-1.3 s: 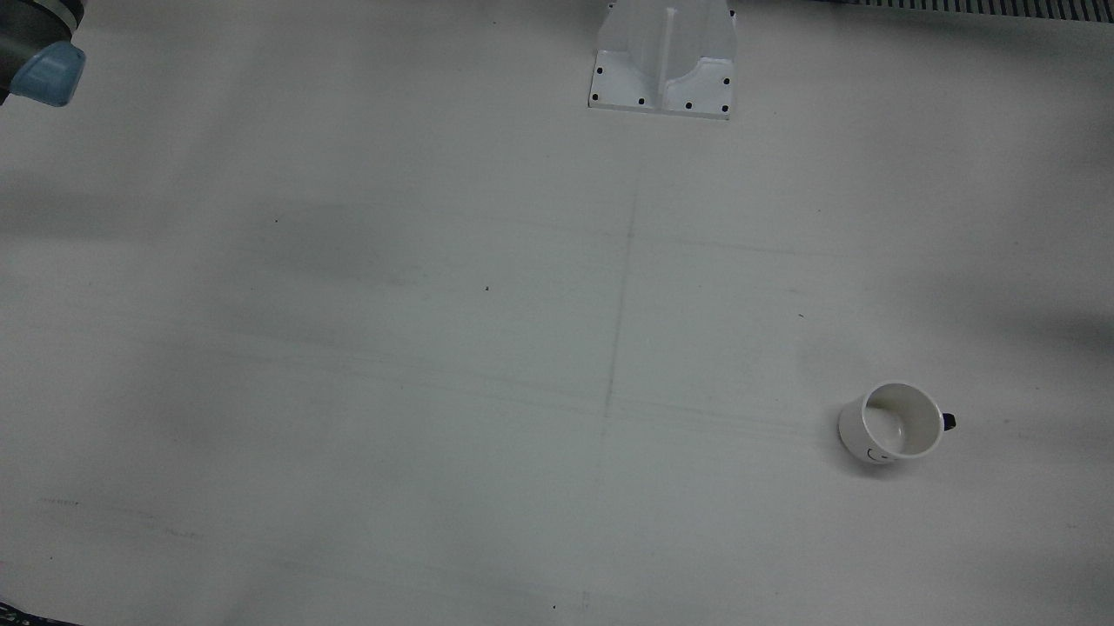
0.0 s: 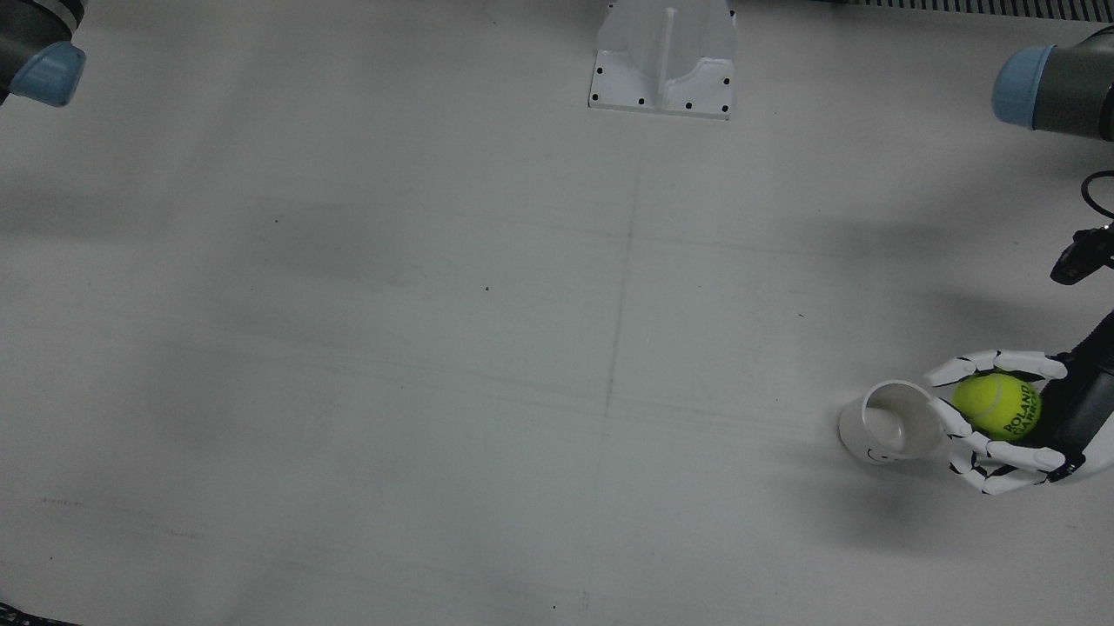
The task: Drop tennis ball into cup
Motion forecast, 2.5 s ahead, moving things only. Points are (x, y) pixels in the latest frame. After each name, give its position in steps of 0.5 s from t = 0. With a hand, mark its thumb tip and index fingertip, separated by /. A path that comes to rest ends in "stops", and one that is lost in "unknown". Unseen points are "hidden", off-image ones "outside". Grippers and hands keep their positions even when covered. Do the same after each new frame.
yellow tennis ball: (997, 407) (957, 410) (916, 414) (896, 419) (893, 425) (891, 429)
five-fingered robot hand: (924, 379)/(931, 402) (926, 375)/(938, 446) (929, 371)/(945, 491) outside outside outside

